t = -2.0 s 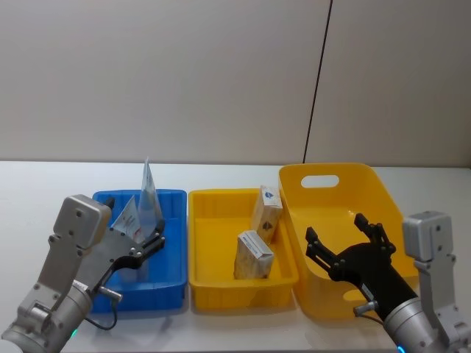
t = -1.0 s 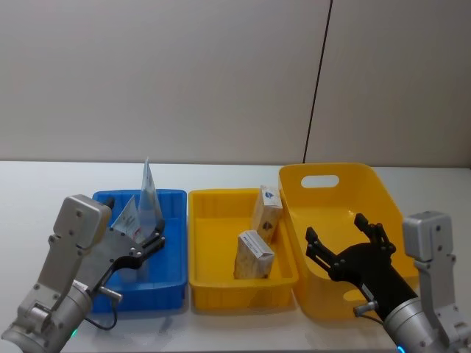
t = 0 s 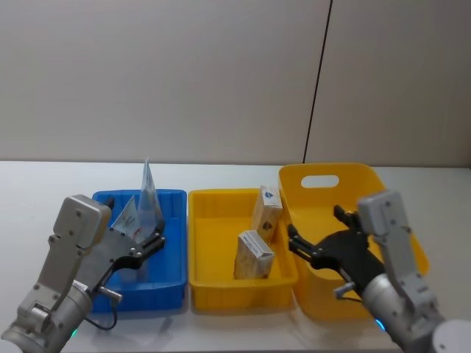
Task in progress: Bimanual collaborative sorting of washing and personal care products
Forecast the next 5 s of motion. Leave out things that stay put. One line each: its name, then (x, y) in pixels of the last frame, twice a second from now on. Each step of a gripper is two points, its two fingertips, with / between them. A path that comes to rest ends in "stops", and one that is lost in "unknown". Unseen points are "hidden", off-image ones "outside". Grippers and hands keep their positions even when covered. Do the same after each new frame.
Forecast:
white and yellow tissue pack: (252, 256) (252, 256) (252, 256) (252, 256) (252, 256) (252, 256) (251, 256) (249, 256) (248, 256) (249, 236) (269, 208)
robot's right gripper: (290, 228)/(334, 208) (254, 223)/(295, 203) (230, 226)/(271, 206) (230, 234)/(269, 214) (230, 245)/(269, 226) (228, 252)/(265, 233) (227, 252)/(259, 236) (235, 248)/(250, 241) (237, 246)/(248, 241) (237, 228)/(247, 223) (252, 181)/(262, 176)

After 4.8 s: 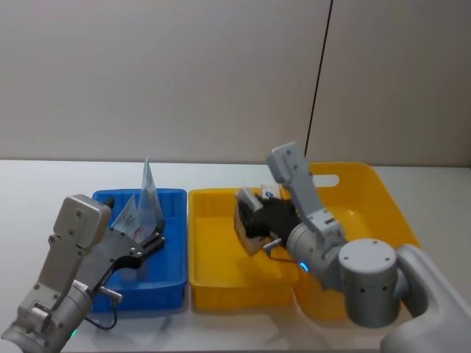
white and yellow tissue pack: (250, 221) (298, 188) (333, 183) (346, 198) (325, 219) (315, 225) (319, 222) stops
robot's left gripper: (114, 200)/(161, 224) (114, 200)/(161, 224) (114, 200)/(161, 224) (114, 200)/(161, 224) (114, 200)/(161, 224) (118, 196)/(164, 221) (105, 201)/(151, 221) (86, 208)/(132, 221) (92, 222)/(136, 229) (100, 226)/(143, 231) (103, 227)/(146, 230)
robot's right gripper: (241, 203)/(252, 198) (284, 157)/(295, 152) (332, 167)/(342, 162) (345, 171)/(356, 167) (339, 175)/(368, 164) (335, 177)/(375, 162) stops

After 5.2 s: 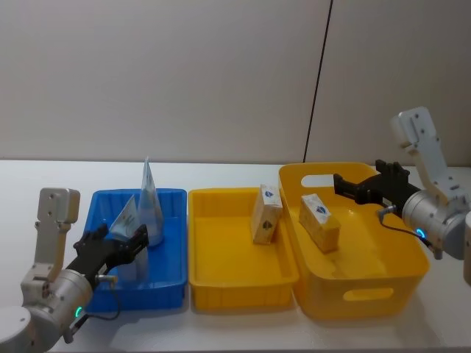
light blue cleanser tube: (130, 241) (129, 241) (128, 241) (127, 241) (126, 238) (128, 227) (137, 205) (145, 183) (154, 172) (160, 166) (160, 165)
robot's left gripper: (107, 227)/(144, 230) (115, 227)/(137, 229) (117, 228)/(135, 229) (119, 228)/(133, 229) (119, 225)/(131, 226) (120, 216)/(131, 217) (126, 190)/(137, 192) (139, 159)/(151, 161) (150, 148)/(162, 152) (156, 143)/(168, 146) (156, 142)/(168, 146)
robot's right gripper: (335, 177)/(376, 162) (335, 177)/(376, 162) (335, 177)/(376, 162) (335, 177)/(376, 162) (335, 177)/(376, 162) (335, 177)/(376, 162) (335, 177)/(376, 162) (330, 176)/(370, 159) (307, 179)/(344, 155) (278, 193)/(309, 162) (244, 220)/(267, 179)

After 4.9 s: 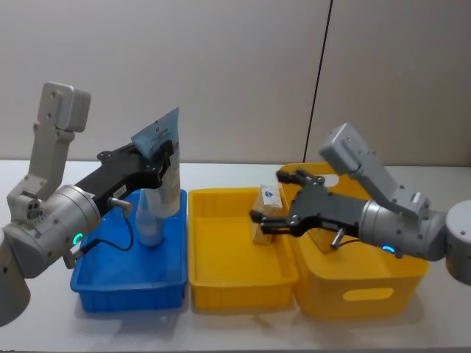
light blue cleanser tube: (160, 165) (160, 167) (157, 171) (155, 173) (162, 174) (173, 175) (180, 173) (181, 174) (180, 174) (181, 174) (184, 172)
robot's left gripper: (156, 142)/(168, 146) (156, 145)/(168, 148) (153, 148)/(165, 151) (148, 151)/(160, 154) (158, 152)/(170, 156) (168, 153)/(180, 156) (178, 151)/(190, 154) (180, 150)/(192, 154) (180, 150)/(192, 153) (181, 150)/(193, 153) (174, 147)/(205, 156)
robot's right gripper: (250, 214)/(276, 175) (213, 240)/(232, 195) (192, 240)/(213, 195) (186, 233)/(210, 191) (172, 228)/(198, 188) (164, 226)/(191, 187) (154, 224)/(180, 186) (148, 218)/(169, 187) (148, 212)/(164, 190) stops

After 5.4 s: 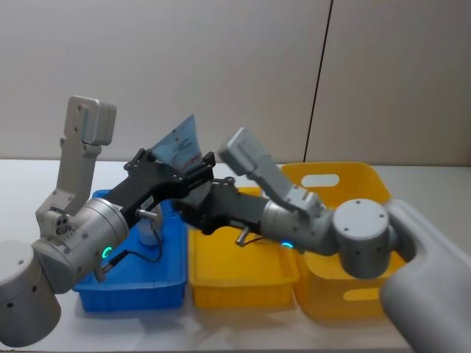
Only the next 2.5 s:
light blue cleanser tube: (185, 171) (250, 149) (300, 132) (315, 140) (318, 159) (325, 163)
robot's right gripper: (172, 201)/(183, 186) (243, 173)/(252, 163) (298, 151)/(306, 144) (308, 163)/(316, 157) (312, 186)/(319, 181) (322, 187)/(328, 181)

